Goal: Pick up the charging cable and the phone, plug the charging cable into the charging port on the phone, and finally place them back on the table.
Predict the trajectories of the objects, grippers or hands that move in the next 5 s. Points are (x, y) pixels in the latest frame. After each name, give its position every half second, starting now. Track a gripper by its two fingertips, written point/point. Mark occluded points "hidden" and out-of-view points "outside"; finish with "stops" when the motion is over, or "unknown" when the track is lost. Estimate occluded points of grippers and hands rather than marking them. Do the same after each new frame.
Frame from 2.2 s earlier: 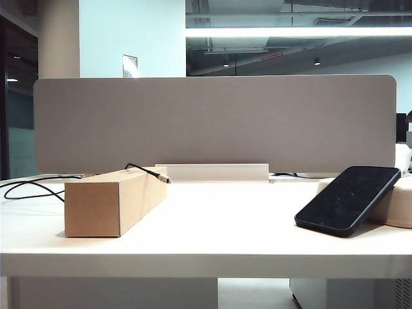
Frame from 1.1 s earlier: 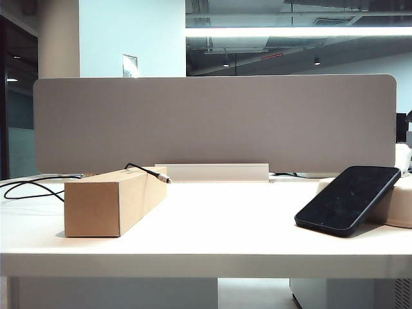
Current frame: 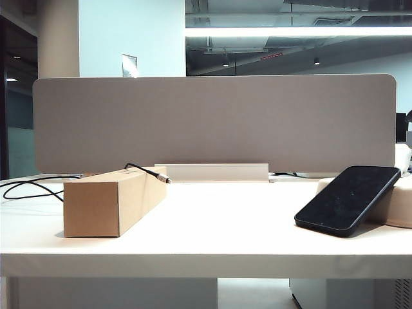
black smartphone: (348, 200) (348, 200) (348, 200) (348, 200) (348, 200) (348, 200) (348, 200) (348, 200) (348, 200) (348, 200) (338, 191)
robot's left gripper: outside outside outside (42, 60)/(43, 60) (41, 64)/(41, 64) (41, 64)/(41, 63) (47, 61)/(48, 61) (87, 80)/(87, 79) (106, 91)/(107, 91) stops
robot's right gripper: outside outside outside (406, 144)/outside (386, 173)/outside (364, 179)/(403, 220) (339, 192)/(376, 231) (340, 186)/(377, 222) (340, 189)/(377, 224) (329, 193)/(362, 225) (335, 202)/(337, 204)

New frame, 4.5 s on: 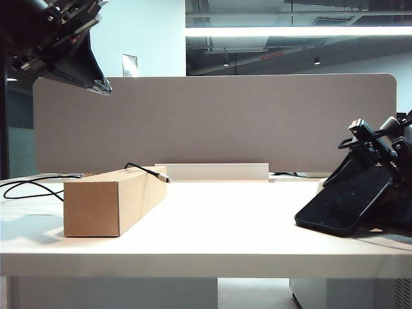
black smartphone: (348, 200) (338, 192) (329, 166) (328, 79) (338, 70) (342, 75) (343, 79) (344, 81) (344, 82) (345, 82) (343, 73)
black charging cable: (72, 183) (72, 183) (72, 183) (72, 183) (72, 183) (72, 183) (72, 183) (72, 183) (72, 183) (78, 181) (91, 175)
robot's left gripper: (106, 91)/(106, 91) (106, 91)/(106, 91) (110, 85)/(110, 85) (132, 88)/(132, 88) (164, 126)/(164, 126) (159, 141)/(160, 145) (161, 163)/(157, 170) (163, 173)/(158, 182) (161, 182)/(159, 185) (159, 183)/(158, 184) (199, 131)/(200, 131)
robot's right gripper: (329, 193)/(363, 225) (335, 203)/(339, 207) (320, 180)/(322, 182) (320, 87)/(321, 89) (330, 84)/(331, 86) (332, 87)/(333, 90) (333, 95)/(335, 97) (333, 95)/(334, 97) (333, 95)/(334, 97) (334, 96)/(335, 98) (333, 88)/(334, 91)

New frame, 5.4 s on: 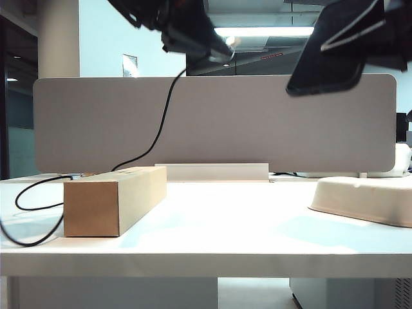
black smartphone: (337, 44) (324, 8) hidden hidden hidden hidden hidden hidden hidden hidden hidden
black charging cable: (106, 167) (130, 144) (139, 134) (167, 138) (305, 150) (278, 153) (226, 154) (292, 153) (262, 153) (246, 153) (266, 153)
robot's left gripper: (226, 55)/(227, 54) (236, 11)/(236, 10) outside outside outside outside outside outside outside outside outside
robot's right gripper: (327, 58)/(328, 60) outside outside outside outside outside outside outside outside outside outside

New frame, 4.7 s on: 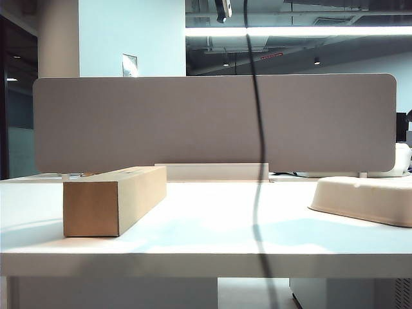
black smartphone: hidden hidden (323, 8) (330, 88) (347, 160) (363, 188) (369, 196) (372, 197) stops
black charging cable: (263, 153) (268, 153) (267, 165) (289, 211) (308, 245) (313, 256) stops
robot's left gripper: outside outside (250, 16)/outside (198, 16)/(199, 14) (197, 17)/(197, 16) (197, 17)/(197, 16) (197, 17)/(197, 16) (195, 18)/(195, 17) (124, 16)/(124, 15) outside outside
robot's right gripper: outside outside outside (332, 102)/(334, 104) (342, 167)/(344, 169) (364, 191)/(367, 192) (363, 199)/(411, 227) (385, 165)/outside outside outside outside

